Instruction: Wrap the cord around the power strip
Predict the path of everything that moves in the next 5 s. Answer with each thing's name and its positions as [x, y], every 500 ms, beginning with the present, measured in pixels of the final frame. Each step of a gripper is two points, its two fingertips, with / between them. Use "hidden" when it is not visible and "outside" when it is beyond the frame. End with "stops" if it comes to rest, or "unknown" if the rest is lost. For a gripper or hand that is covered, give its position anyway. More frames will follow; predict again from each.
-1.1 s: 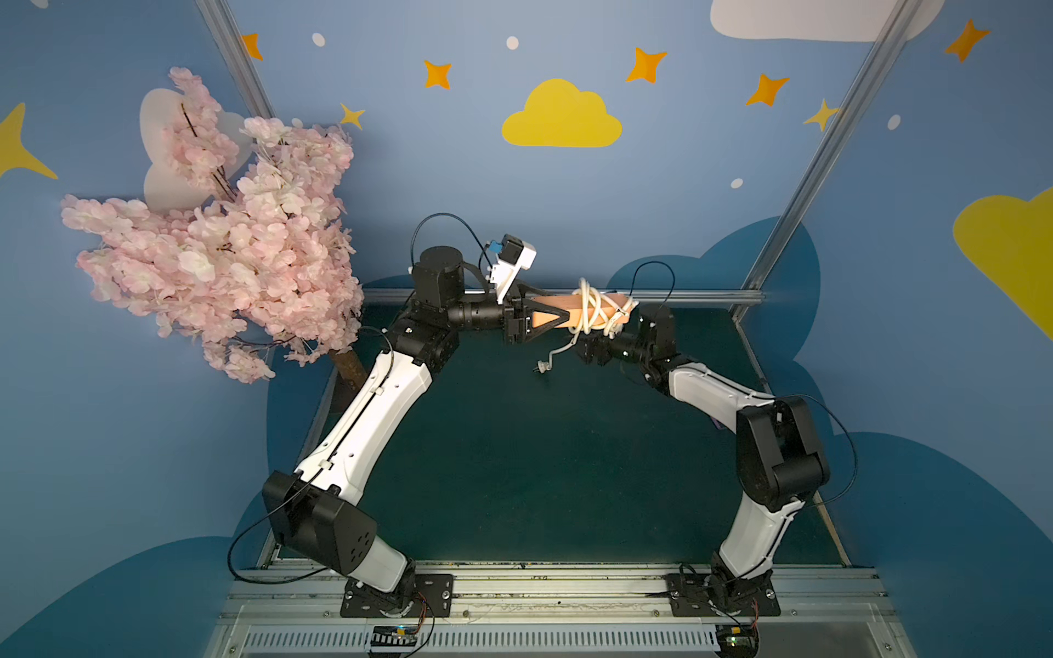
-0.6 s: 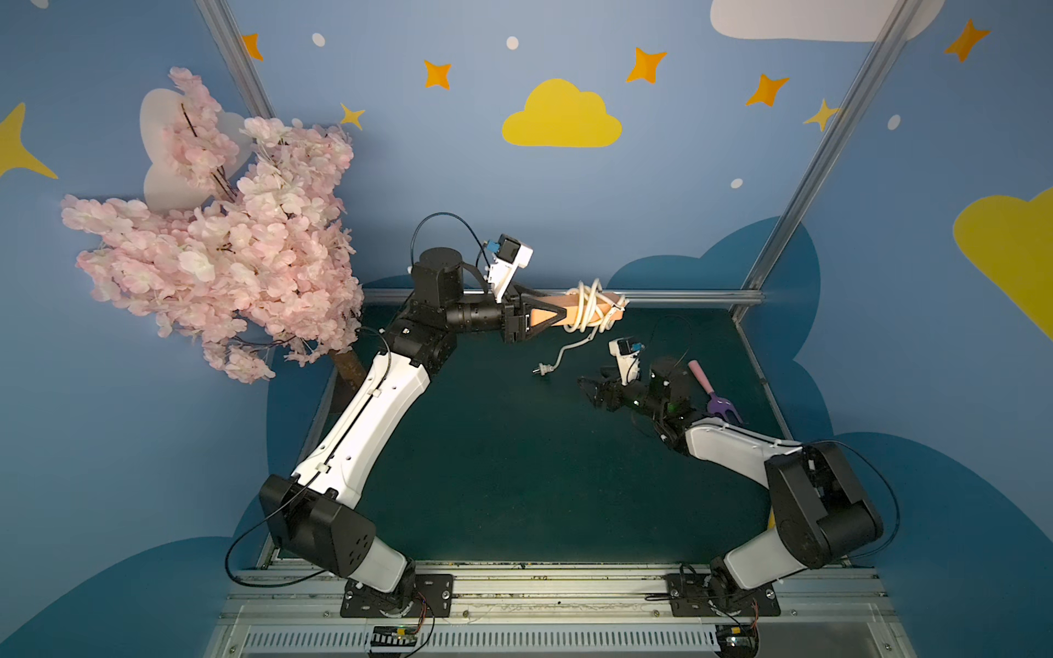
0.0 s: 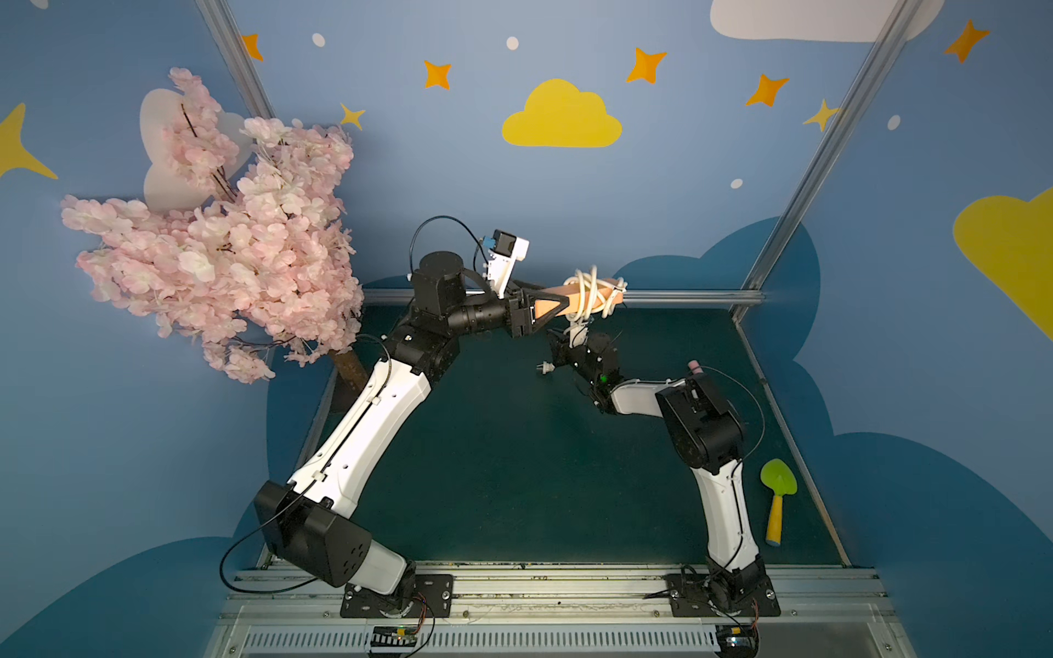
orange power strip: [579, 299] [527, 268] [537, 338] [575, 370] [583, 359] [589, 350] [601, 382] [597, 403] [595, 414] stops
white cord with plug: [589, 303] [536, 282] [545, 342] [587, 361] [598, 358] [607, 357] [617, 386] [611, 408] [609, 417] stops
left gripper: [569, 303]/[564, 291] [521, 266]/[513, 261] [535, 331]/[529, 325] [565, 355]/[567, 345] [572, 348]/[570, 339] [577, 343]/[571, 336] [599, 391]/[587, 380] [599, 418]/[585, 405] [597, 432]/[581, 420] [582, 444]/[567, 432] [528, 443]/[520, 428]
right gripper: [551, 360]/[556, 345] [543, 396]/[542, 387] [555, 389]/[558, 381] [605, 320]/[607, 314] [605, 344]/[607, 336] [603, 371]/[606, 362] [619, 415]/[621, 402] [628, 418]/[625, 401] [612, 413]/[607, 399] [600, 411]/[594, 397] [613, 405]/[611, 385]

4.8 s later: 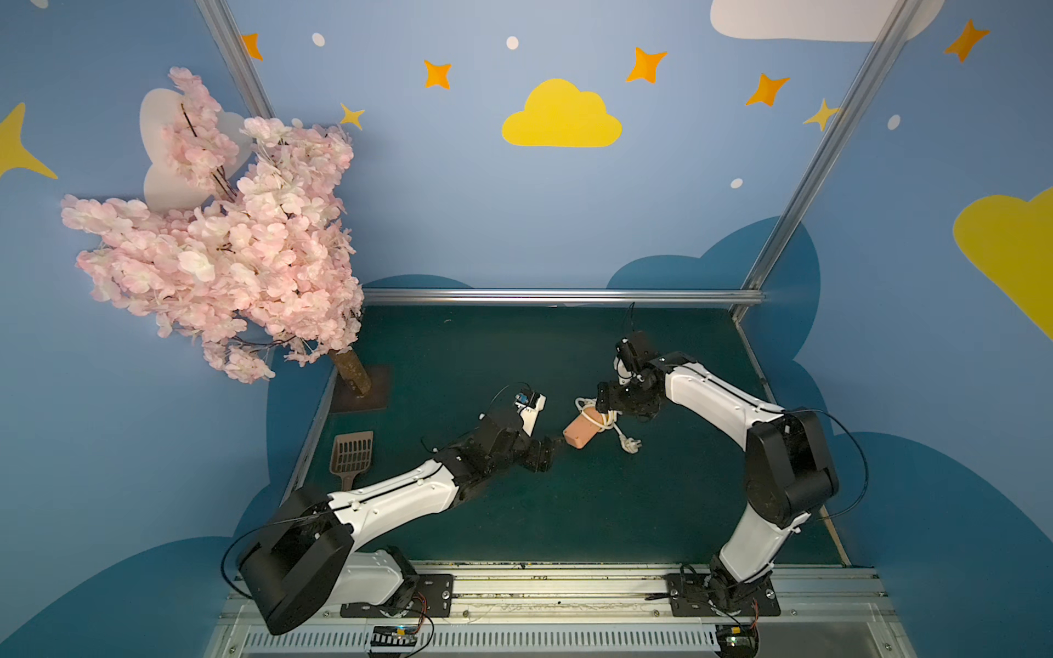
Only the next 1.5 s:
left gripper: [555, 451]/[545, 438] [487, 431]/[482, 413] [424, 429]/[416, 413] [444, 431]/[441, 416]
right gripper: [602, 411]/[597, 393] [630, 395]/[632, 372] [676, 418]/[683, 398] [666, 434]/[671, 416]

